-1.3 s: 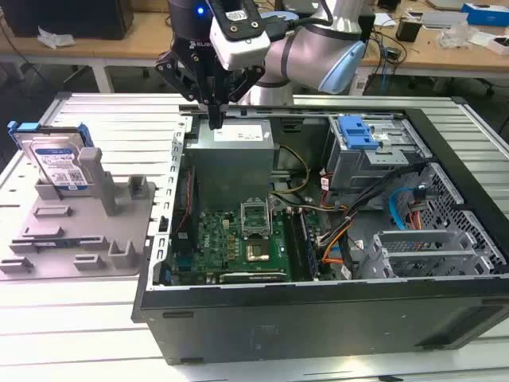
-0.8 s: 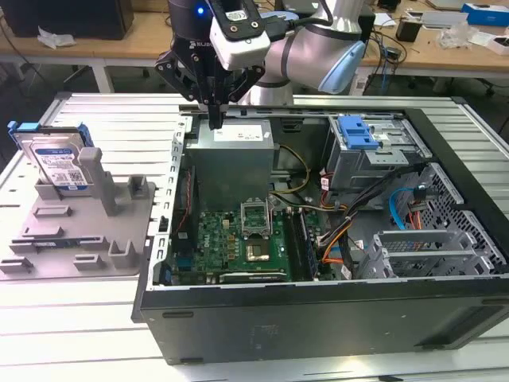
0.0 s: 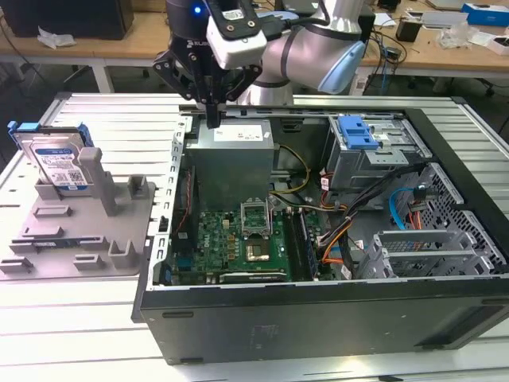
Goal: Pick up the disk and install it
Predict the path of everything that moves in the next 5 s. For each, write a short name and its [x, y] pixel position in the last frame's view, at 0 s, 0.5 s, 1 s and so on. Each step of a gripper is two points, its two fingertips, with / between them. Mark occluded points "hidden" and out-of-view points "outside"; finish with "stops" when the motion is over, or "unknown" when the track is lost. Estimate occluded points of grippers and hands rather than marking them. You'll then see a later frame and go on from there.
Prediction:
gripper: [216, 127]/[215, 127] [200, 124]/[200, 124] [169, 119]/[168, 119] [155, 116]/[155, 116] [142, 111]/[142, 111] [134, 108]/[133, 108] [121, 103]/[121, 103] [109, 100]/[109, 100] [88, 98]/[88, 98] stops

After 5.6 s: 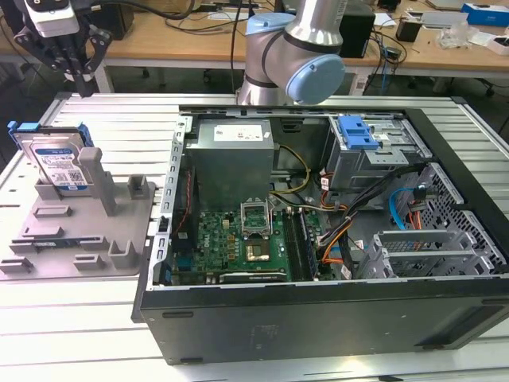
gripper: [86, 98]/[86, 98] [86, 98]/[85, 98] [85, 98]/[84, 98] [84, 98]/[83, 98] [83, 99]/[83, 99] [88, 98]/[77, 101] [93, 95]/[69, 104] [91, 94]/[70, 105] stops

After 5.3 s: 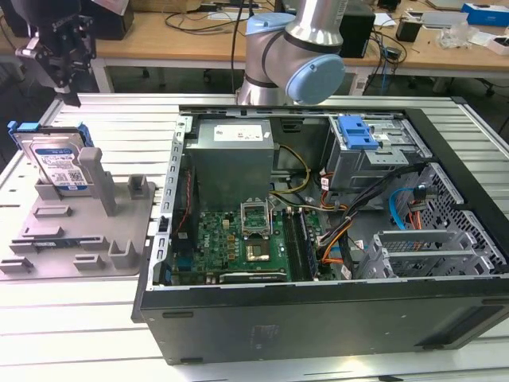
gripper: [85, 95]/[73, 109] [84, 97]/[74, 111] [83, 98]/[75, 112] [84, 98]/[76, 112] [83, 99]/[75, 113] [76, 100]/[68, 113] [72, 100]/[65, 113] [68, 101]/[61, 114] [54, 102]/[46, 115] [35, 105]/[27, 118] [32, 106]/[24, 119]

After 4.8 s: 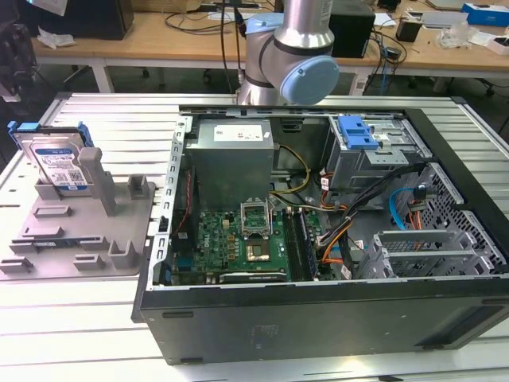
gripper: [32, 105]/[24, 119] [31, 109]/[22, 122] [31, 113]/[23, 127] [33, 117]/[25, 131] [35, 121]/[27, 135] [37, 125]/[29, 139] [36, 128]/[29, 142] [37, 129]/[29, 143] [38, 131]/[30, 145] [40, 133]/[31, 148] [41, 136]/[33, 150]

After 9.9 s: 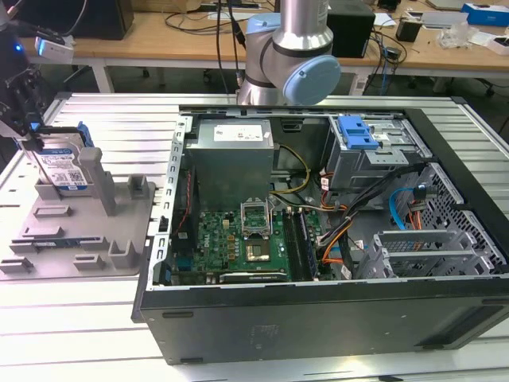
hard disk in blue caddy: [58, 161] [58, 161] [58, 161] [58, 161] [58, 160] [57, 159] [54, 152] [49, 140] [45, 129] [39, 113] [35, 103]
gripper: [42, 142]/[34, 155] [42, 143]/[35, 154] [42, 143]/[35, 155] [42, 144]/[35, 154] [42, 144]/[35, 154] [41, 143]/[35, 154] [36, 134]/[30, 144] [30, 122]/[23, 132] [22, 108]/[15, 118] [12, 88]/[4, 98] [2, 68]/outside

